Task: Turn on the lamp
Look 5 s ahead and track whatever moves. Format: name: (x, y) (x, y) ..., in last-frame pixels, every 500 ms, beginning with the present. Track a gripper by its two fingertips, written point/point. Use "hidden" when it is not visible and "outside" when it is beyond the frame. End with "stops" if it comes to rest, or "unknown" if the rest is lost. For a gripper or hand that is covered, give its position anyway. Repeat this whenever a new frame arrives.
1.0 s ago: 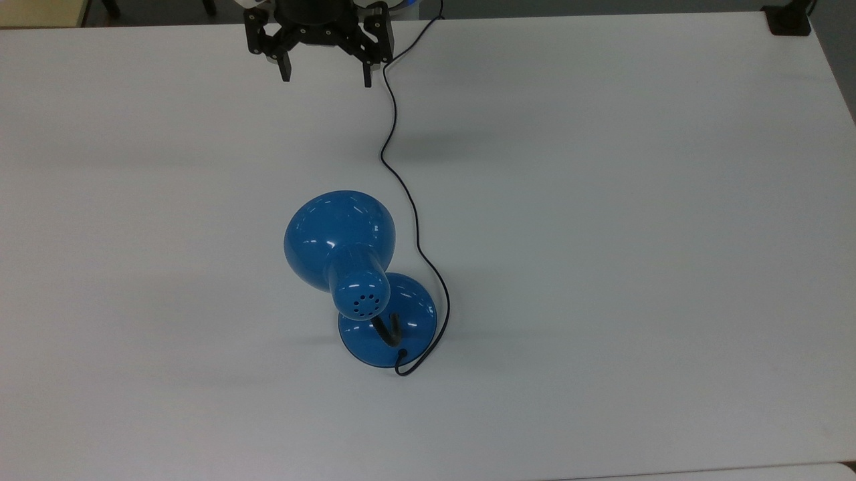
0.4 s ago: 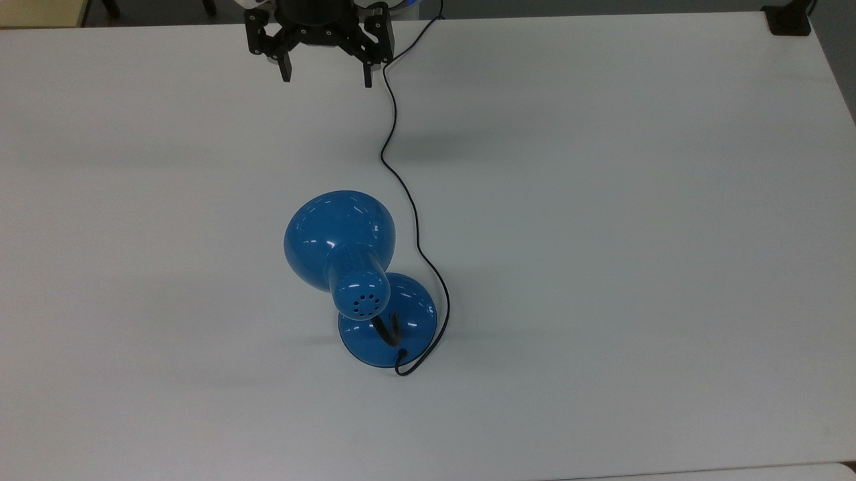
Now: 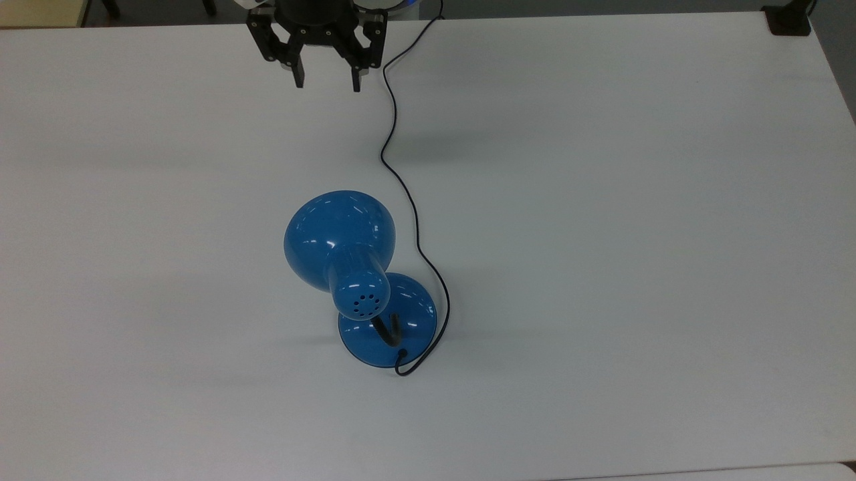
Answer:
black two-finger robot gripper: (300, 87)/(357, 91) (326, 96)/(336, 97) (341, 158)/(348, 158) (358, 227)/(365, 227) (370, 267)/(377, 267) (374, 284)/(381, 284) (377, 292)/(384, 292) (377, 294)/(384, 294) (377, 296)/(384, 296) (374, 254)/(380, 254) (366, 188)/(373, 188)

